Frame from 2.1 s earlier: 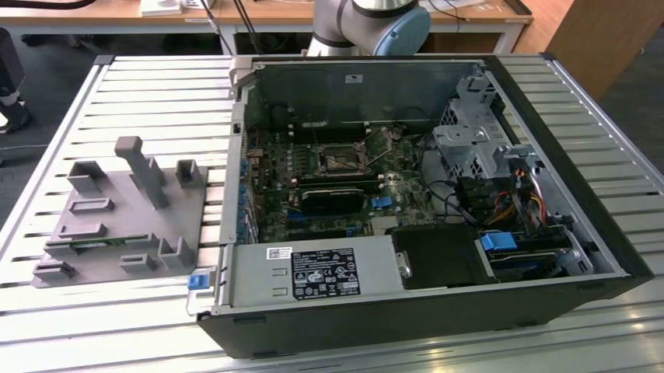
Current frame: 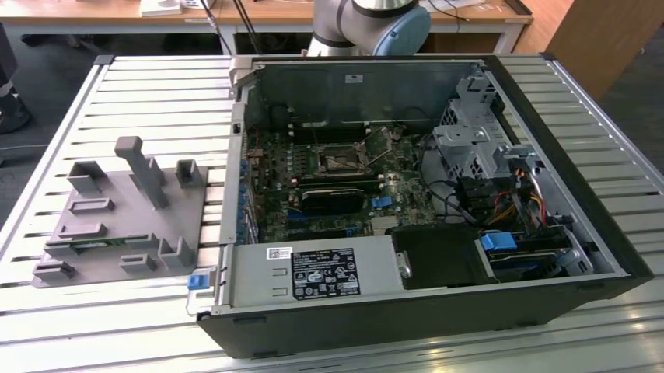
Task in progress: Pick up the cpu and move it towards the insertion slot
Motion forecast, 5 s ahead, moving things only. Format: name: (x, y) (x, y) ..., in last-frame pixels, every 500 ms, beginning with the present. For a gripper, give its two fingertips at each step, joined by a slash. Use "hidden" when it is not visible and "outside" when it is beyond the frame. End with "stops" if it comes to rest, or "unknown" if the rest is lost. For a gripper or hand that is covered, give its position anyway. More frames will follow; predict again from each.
gripper: (7, 110)/outside (5, 107)/outside (2, 104)/outside outside outside outside outside outside (2, 83)/outside (8, 83)/outside (15, 83)/outside

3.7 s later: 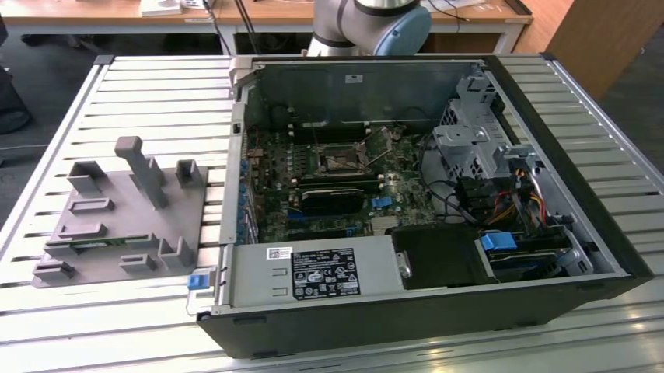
square silver CPU: hidden hidden hidden hidden hidden hidden (7, 83) (11, 83) (15, 83) (18, 83) (21, 83)
gripper: outside (5, 83)/outside (11, 83)/outside (18, 83)/outside (24, 83)/outside (29, 83)/outside (35, 83)/outside (39, 83)/outside (43, 83)/outside (46, 82)/outside (49, 82)/(1, 84)

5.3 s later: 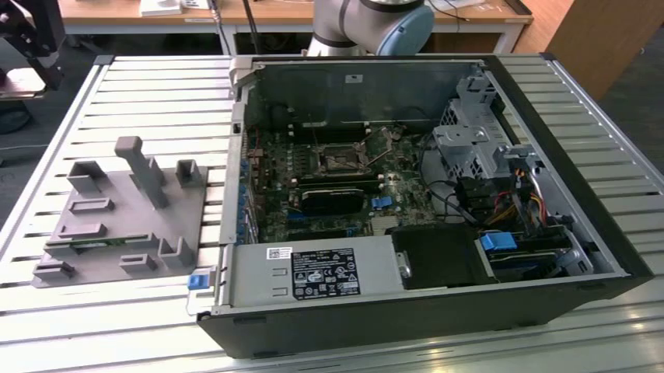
square silver CPU: (23, 83) (26, 83) (29, 83) (33, 83) (36, 83) (39, 83) (42, 82) (45, 82) (49, 82) (52, 82) (54, 82)
gripper: (51, 82)/(3, 84) (54, 82)/(6, 84) (57, 82)/(9, 84) (61, 82)/(13, 84) (65, 82)/(17, 83) (68, 82)/(20, 83) (71, 82)/(24, 83) (74, 82)/(27, 83) (77, 82)/(29, 83) stops

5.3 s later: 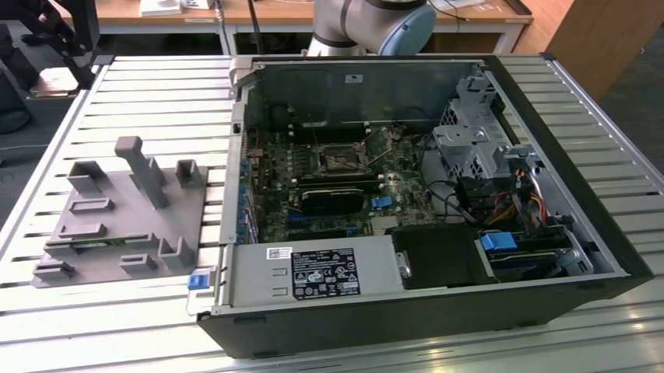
square silver CPU: (56, 82) (59, 82) (61, 82) (63, 82) (66, 82) (68, 82) (71, 82) (73, 82) (76, 82) stops
gripper: (83, 82)/(35, 83) (85, 82)/(38, 83) (88, 82)/(41, 83) (90, 82)/(43, 83) (93, 81)/(46, 83) (95, 81)/(49, 83) (98, 81)/(51, 83) (101, 81)/(54, 83) (103, 81)/(56, 83) stops

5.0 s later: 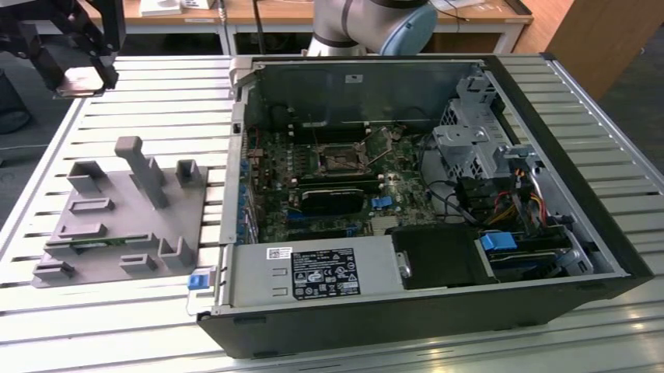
square silver CPU: (81, 82) (84, 82) (86, 82) (89, 82) (93, 82) (96, 81) (99, 81) (103, 81) (108, 81) (114, 81) (121, 81)
gripper: (108, 81)/(61, 83) (110, 81)/(64, 82) (113, 81)/(67, 82) (116, 81)/(70, 82) (119, 81)/(73, 82) (122, 81)/(76, 82) (126, 81)/(80, 82) (129, 81)/(83, 82) (133, 81)/(87, 83) (139, 81)/(94, 82) (146, 81)/(101, 82)

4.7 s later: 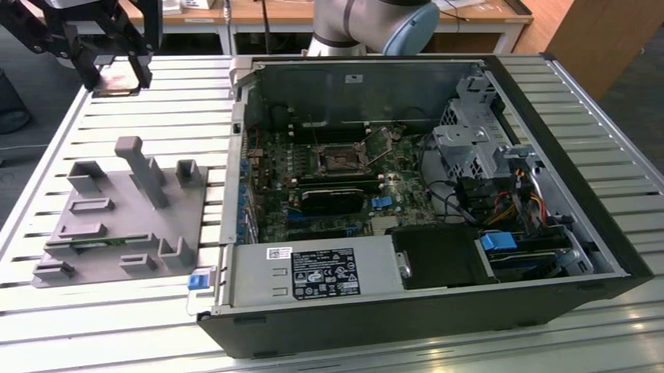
square silver CPU: (116, 81) (125, 81) (133, 81) (141, 81) (147, 81) (151, 80) (155, 79) (160, 79) (164, 78) (168, 77) (172, 76)
gripper: (142, 81)/(97, 82) (150, 81)/(105, 82) (158, 80)/(114, 82) (166, 80)/(122, 81) (173, 80)/(128, 81) (176, 79)/(132, 81) (180, 79)/(136, 80) (184, 78)/(141, 79) (188, 77)/(145, 79) (192, 76)/(149, 78) (196, 75)/(153, 77)

